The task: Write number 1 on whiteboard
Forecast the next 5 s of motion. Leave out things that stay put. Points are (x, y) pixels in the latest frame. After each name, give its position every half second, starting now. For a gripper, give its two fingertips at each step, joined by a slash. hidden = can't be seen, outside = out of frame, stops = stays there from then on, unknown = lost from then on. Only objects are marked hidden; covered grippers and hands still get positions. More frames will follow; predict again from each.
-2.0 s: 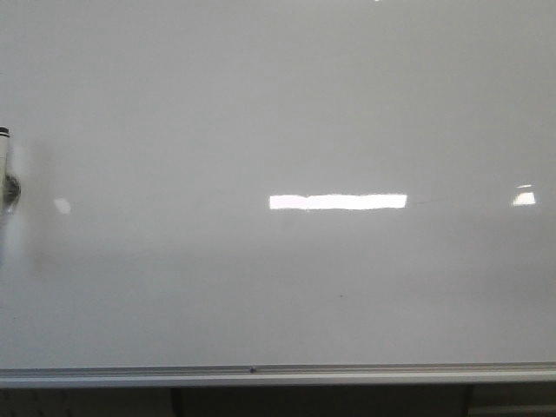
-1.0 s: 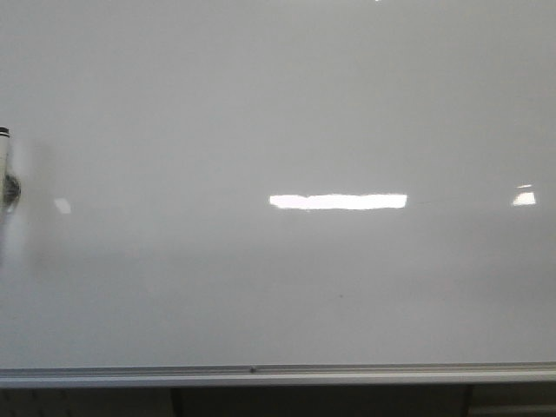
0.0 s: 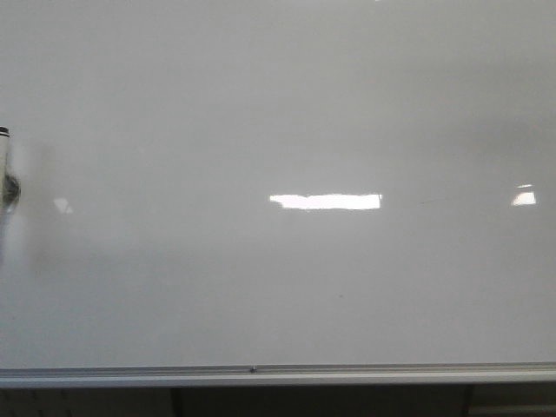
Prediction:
white marker with taped magnet: (4, 186) (4, 186) (4, 186) (4, 186) (4, 186) (4, 186) (3, 185) (3, 132) (36, 77) (156, 52) (177, 49)
robot's left gripper: outside outside outside outside outside outside/(11, 224) outside outside outside (126, 83)/(122, 87) (134, 88)/(129, 93)

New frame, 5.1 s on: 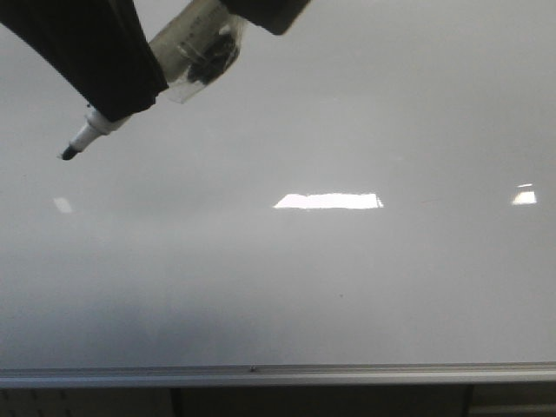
white marker with taped magnet: (177, 49) (244, 45) (311, 40) (365, 36) hidden (551, 10) (545, 8) (542, 18) (540, 33) (540, 71) (531, 87)
robot's left gripper: (134, 88)/(129, 93) (133, 88)/(128, 93) (145, 76)/(133, 91) outside outside outside outside outside outside stops

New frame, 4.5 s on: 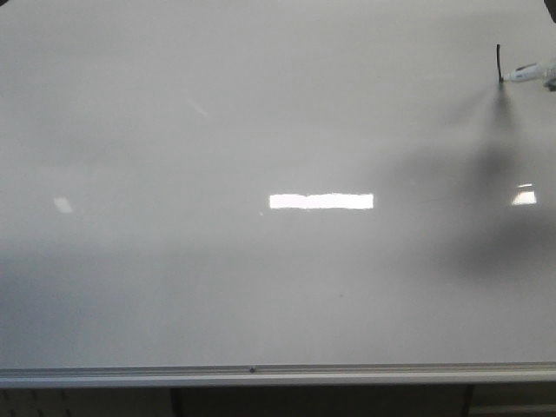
white marker with taped magnet: (540, 72) (531, 88) (518, 102) (369, 30) (369, 30) (365, 32) (299, 33) (97, 31) (7, 49) (10, 74) (17, 94)
robot's left gripper: outside outside outside outside (305, 70)/(323, 88) (311, 82)/(316, 87) (287, 84)/(292, 88) (23, 61)/(33, 65) outside (7, 111)/(21, 110) outside/(36, 118)

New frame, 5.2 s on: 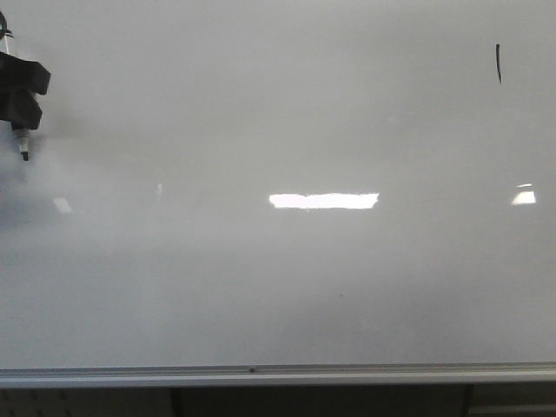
robot's left gripper: outside/(27, 114) outside outside stops

